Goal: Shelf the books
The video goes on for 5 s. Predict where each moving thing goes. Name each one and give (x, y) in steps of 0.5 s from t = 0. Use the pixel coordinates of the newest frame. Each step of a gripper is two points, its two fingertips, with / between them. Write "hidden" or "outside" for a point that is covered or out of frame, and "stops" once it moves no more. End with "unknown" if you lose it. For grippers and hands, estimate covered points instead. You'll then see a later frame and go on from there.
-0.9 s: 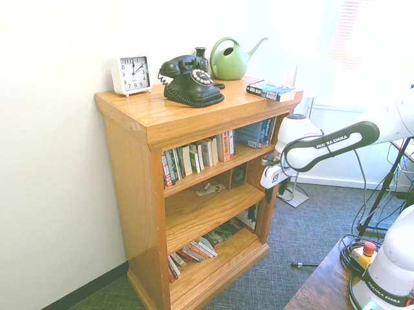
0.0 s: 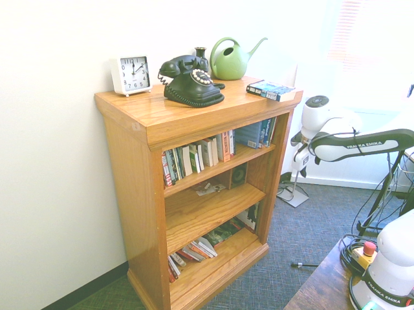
blue paperback book: (271, 90) (271, 90) hidden hidden hidden hidden (271, 90) (271, 90) (271, 90) (275, 91) (284, 94)
robot gripper: (304, 177)/(303, 167) (301, 146)/(302, 131) (295, 131)/(296, 115) (289, 116)/(290, 99) (284, 109)/(286, 91) (280, 106)/(282, 88) (276, 103)/(278, 86) (275, 100)/(276, 86) (275, 98)/(276, 87) (279, 97)/(280, 90) (286, 98)/(289, 94)

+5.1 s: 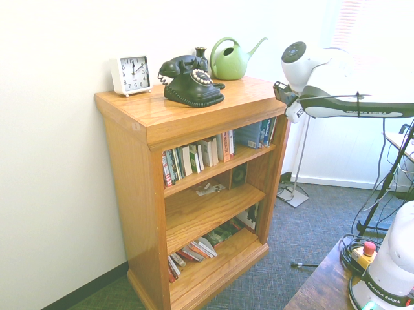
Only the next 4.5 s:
blue paperback book: (285, 94) (301, 124) (295, 135) (274, 135) (270, 141) (266, 146) (260, 141) (254, 137) (251, 139) (248, 140)
robot gripper: (288, 99)/(290, 94) (304, 129)/(308, 124) (296, 140)/(301, 136) (274, 140)/(279, 136) (271, 146)/(276, 142) (267, 151)/(272, 147) (261, 146)/(266, 142) (255, 141)/(260, 138) (252, 142)/(258, 139) (250, 143)/(256, 140)

